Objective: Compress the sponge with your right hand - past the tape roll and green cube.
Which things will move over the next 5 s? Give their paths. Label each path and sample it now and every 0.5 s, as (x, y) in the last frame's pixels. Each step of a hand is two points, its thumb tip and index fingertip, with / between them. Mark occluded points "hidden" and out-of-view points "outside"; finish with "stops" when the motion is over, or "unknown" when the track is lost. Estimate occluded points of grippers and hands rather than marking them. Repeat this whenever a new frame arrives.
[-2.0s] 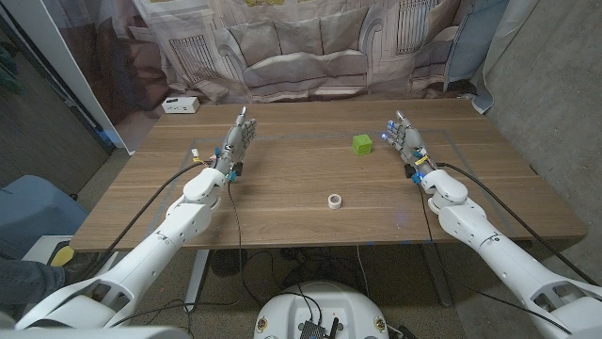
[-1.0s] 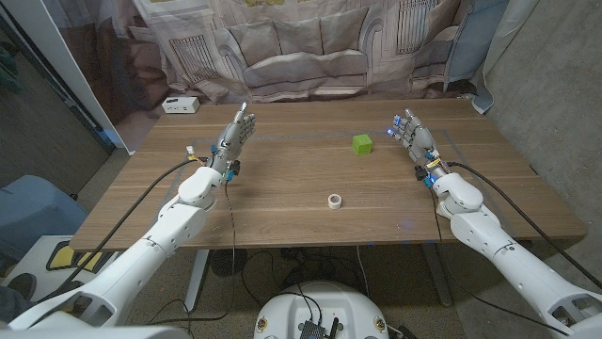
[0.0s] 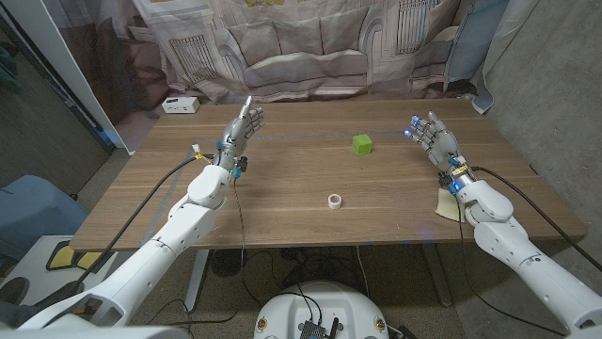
left robot hand: (250, 96)/(262, 109) (254, 93)/(264, 106) (249, 92)/(262, 105) (247, 92)/(260, 104) (248, 91)/(260, 103) (251, 88)/(263, 100) (254, 86)/(265, 99) (255, 86)/(267, 98) (257, 86)/(269, 98) (259, 85)/(271, 97) (261, 85)/(273, 96)
right robot hand: (431, 113)/(415, 119) (438, 114)/(421, 119) (444, 118)/(427, 122) (453, 125)/(436, 128) (463, 131)/(446, 134) (472, 138)/(457, 139) (477, 145)/(464, 145) (479, 153)/(469, 151) (481, 160)/(474, 157) (479, 165)/(480, 159) (477, 169)/(485, 159)

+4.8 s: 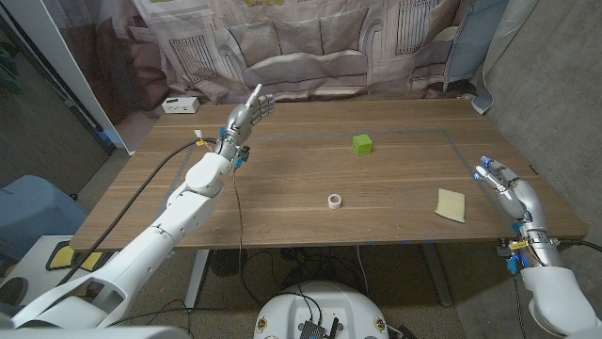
right robot hand: (477, 168)/(483, 159) (477, 172)/(488, 159) (473, 176)/(488, 161) (469, 180)/(486, 161) (466, 183)/(486, 161) (465, 184)/(486, 161) (463, 185)/(484, 160) (461, 188)/(481, 161) (457, 191)/(475, 163) (454, 194)/(470, 164) (450, 197)/(465, 166)

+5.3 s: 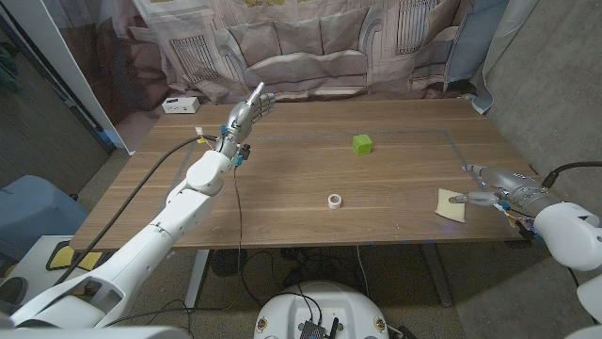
right robot hand: (449, 200)/(464, 169) (448, 200)/(460, 170) (447, 200)/(457, 172) (446, 202)/(454, 175) (444, 206)/(453, 178) (443, 209)/(451, 181) (444, 211)/(451, 184) (444, 212)/(451, 186) (445, 213)/(451, 189) (444, 214)/(451, 191) (442, 215)/(449, 193)

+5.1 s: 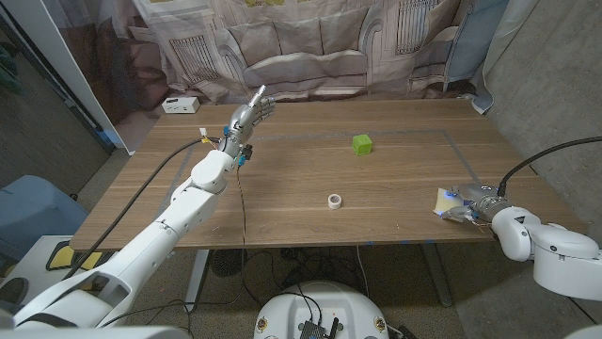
pale yellow sponge: (450, 204) (449, 204) (448, 204) (448, 203) (450, 198) (453, 192) (457, 184) (460, 176) (464, 167) (465, 164) (466, 161)
right robot hand: (442, 216)/(449, 193) (441, 214)/(448, 195) (439, 212)/(448, 197) (438, 208)/(449, 196) (439, 201)/(451, 190) (442, 195)/(454, 183) (445, 187)/(458, 175) (449, 179)/(462, 167) (453, 171)/(467, 159) (457, 168)/(467, 156) (461, 167)/(467, 155)

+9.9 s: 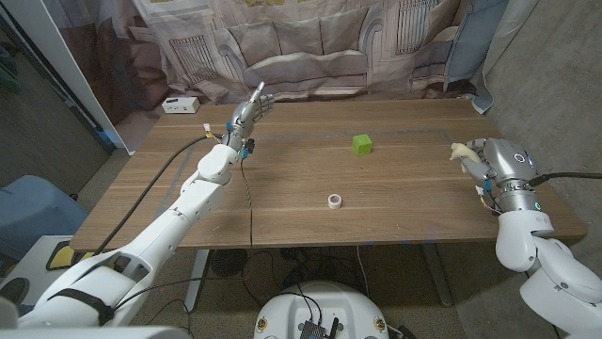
pale yellow sponge: (465, 153) (464, 156) (464, 159) (464, 161) (462, 167) (459, 174) (457, 180) (455, 185) (453, 189) (452, 193) (451, 195)
right robot hand: (460, 158)/(467, 147) (458, 160)/(467, 149) (456, 163)/(468, 152) (455, 165)/(468, 155) (453, 171)/(466, 161) (451, 178)/(463, 167) (447, 184)/(461, 172) (445, 187)/(459, 176) (444, 192)/(457, 180) (444, 197)/(456, 184) (443, 199)/(454, 186)

